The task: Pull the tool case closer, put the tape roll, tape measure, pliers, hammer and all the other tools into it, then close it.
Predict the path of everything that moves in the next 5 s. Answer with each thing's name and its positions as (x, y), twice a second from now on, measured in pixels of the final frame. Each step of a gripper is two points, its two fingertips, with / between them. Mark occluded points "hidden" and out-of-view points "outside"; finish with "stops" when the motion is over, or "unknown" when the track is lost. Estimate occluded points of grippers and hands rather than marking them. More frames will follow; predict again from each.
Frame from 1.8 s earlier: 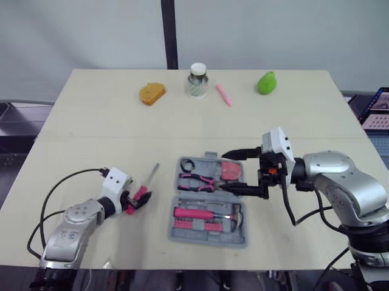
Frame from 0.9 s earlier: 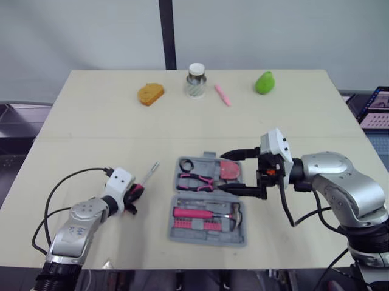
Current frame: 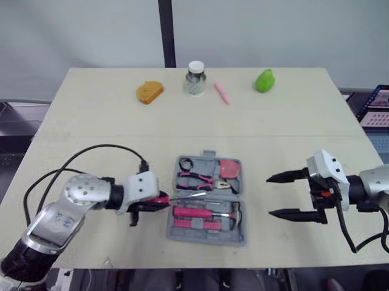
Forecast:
pink-handled screwdriver: (165, 199) (183, 218) (195, 225) (202, 228) (204, 230) stops
left gripper: (168, 195)/(170, 204) (188, 215)/(188, 223) (202, 222)/(201, 231) (208, 225)/(207, 234) (209, 227)/(208, 236) (209, 227)/(208, 236) (210, 227)/(208, 235) (210, 227)/(209, 235) (212, 220)/(209, 246) (223, 209)/(223, 231) (217, 215)/(217, 228)
right gripper: (266, 181)/(268, 213) (267, 184)/(270, 217) (267, 186)/(271, 220) (266, 187)/(270, 221) (266, 188)/(270, 222) (266, 189)/(270, 222) (266, 190)/(270, 223) (266, 192)/(269, 226) (266, 192)/(269, 225) (265, 186)/(267, 219) (264, 184)/(267, 217)

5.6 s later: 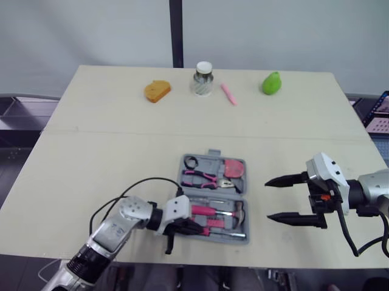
pink-handled screwdriver: (204, 232) (204, 232) (204, 232) (204, 232) (203, 232) (202, 232) (202, 232) (203, 232) (203, 240) (202, 251) (199, 257)
grey tool case: (211, 199) (211, 199) (211, 200) (210, 200) (208, 199) (207, 199) (207, 199) (209, 199) (207, 206) (205, 214) (203, 219)
black tape roll: (191, 162) (191, 163) (191, 163) (190, 164) (187, 164) (186, 164) (186, 164) (187, 164) (185, 169) (180, 177) (178, 181)
pink tape measure: (234, 169) (234, 169) (234, 170) (233, 169) (230, 168) (229, 168) (229, 168) (230, 168) (228, 173) (225, 179) (223, 183)
pink and black pliers: (207, 181) (207, 181) (207, 182) (205, 182) (203, 181) (202, 181) (202, 181) (203, 181) (201, 187) (198, 195) (196, 200)
pink-handled hammer: (212, 212) (212, 212) (212, 213) (211, 212) (209, 212) (208, 212) (208, 212) (209, 212) (209, 219) (207, 229) (204, 233)
thin clear tester screwdriver: (204, 201) (204, 201) (204, 202) (203, 201) (201, 201) (200, 201) (200, 201) (201, 201) (200, 208) (198, 217) (195, 222)
left gripper: (203, 227)/(203, 230) (204, 228)/(204, 232) (205, 230)/(205, 233) (183, 208)/(185, 214) (130, 185)/(140, 196) (85, 183)/(103, 198) (141, 188)/(145, 193) (175, 190)/(176, 192) (178, 197)/(178, 199) (174, 207)/(175, 209) (170, 212)/(170, 213)
right gripper: (264, 184)/(267, 216) (264, 185)/(267, 217) (264, 186)/(267, 218) (272, 185)/(271, 213) (294, 181)/(285, 200) (314, 176)/(299, 188) (267, 191)/(264, 195) (242, 195)/(242, 197) (237, 201)/(237, 203) (235, 207)/(235, 209) (236, 211)/(236, 213)

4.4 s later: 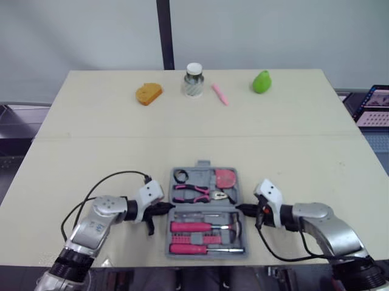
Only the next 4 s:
pink-handled screwdriver: (202, 249) (199, 257) (199, 257) (199, 257) (199, 257) (197, 256) (194, 255) hidden hidden
grey tool case: (205, 213) (203, 219) (203, 219) (203, 219) (202, 219) (198, 219) (195, 221) (199, 239) (199, 239)
black tape roll: (181, 176) (178, 181) (178, 181) (178, 181) (177, 181) (170, 183) (162, 190) hidden hidden
pink tape measure: (226, 178) (223, 183) (223, 183) (223, 183) (222, 183) (220, 185) (220, 191) hidden hidden
pink and black pliers: (198, 194) (196, 200) (196, 200) (196, 200) (194, 200) (190, 200) (185, 202) hidden hidden
pink-handled hammer: (207, 227) (204, 233) (204, 233) (204, 233) (203, 233) (200, 232) (198, 231) hidden hidden
thin clear tester screwdriver: (198, 215) (195, 222) (195, 222) (195, 222) (194, 222) (191, 221) (188, 220) hidden hidden
left gripper: (175, 206)/(176, 207) (172, 212)/(173, 213) (161, 212)/(161, 213) (170, 223)/(170, 225) (176, 238)/(176, 241) (175, 239)/(175, 241) (165, 227)/(165, 230) (123, 200)/(123, 202) (92, 186)/(106, 198)
right gripper: (235, 206)/(235, 208) (233, 212)/(233, 214) (245, 208)/(245, 210) (242, 186)/(242, 188) (227, 186)/(224, 185) (223, 182)/(219, 186) (219, 178)/(217, 192) (221, 221)/(227, 243) (275, 181)/(267, 198)

